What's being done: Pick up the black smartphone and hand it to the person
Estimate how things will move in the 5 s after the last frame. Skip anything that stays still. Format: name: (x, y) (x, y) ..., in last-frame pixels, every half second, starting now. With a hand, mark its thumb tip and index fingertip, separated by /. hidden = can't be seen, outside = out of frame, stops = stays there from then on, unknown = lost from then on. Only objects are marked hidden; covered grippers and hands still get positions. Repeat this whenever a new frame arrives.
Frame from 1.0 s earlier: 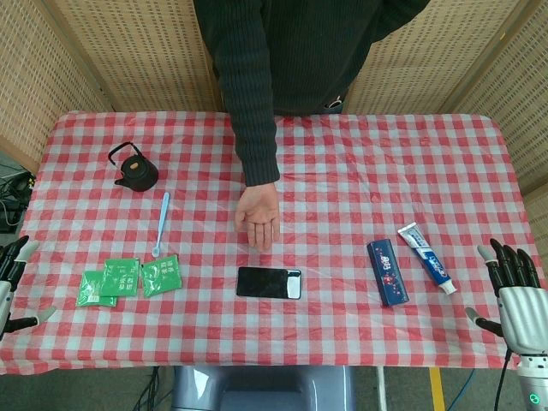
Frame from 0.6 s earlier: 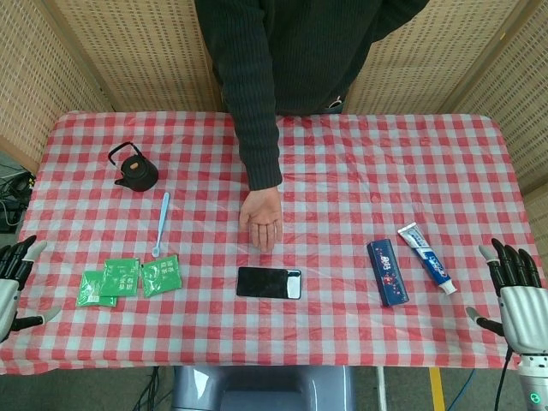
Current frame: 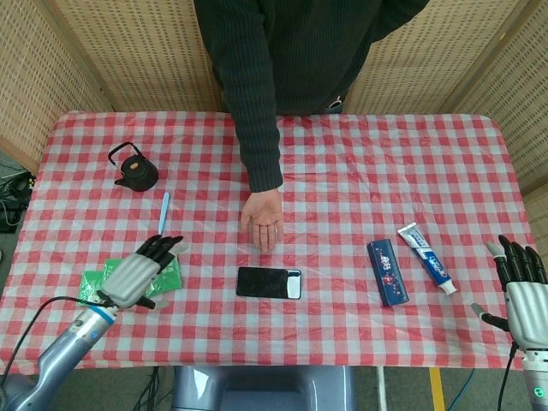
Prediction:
black smartphone: (269, 283) (269, 283) (269, 283) (269, 283) (268, 283) (265, 281) (258, 268) (261, 232) (264, 219) stops
left robot hand: (167, 303)/(188, 246) (229, 300)/(258, 247) (248, 303)/(276, 254) (256, 303)/(279, 256) (258, 302)/(277, 262) (255, 300)/(272, 263) (244, 288)/(263, 247) (250, 255)/(262, 212) (255, 241)/(266, 196) (260, 239)/(275, 181) (217, 231)/(228, 166)
right robot hand: (473, 305)/(488, 243) (476, 303)/(492, 242) (481, 302)/(498, 240) (482, 301)/(500, 240) stops

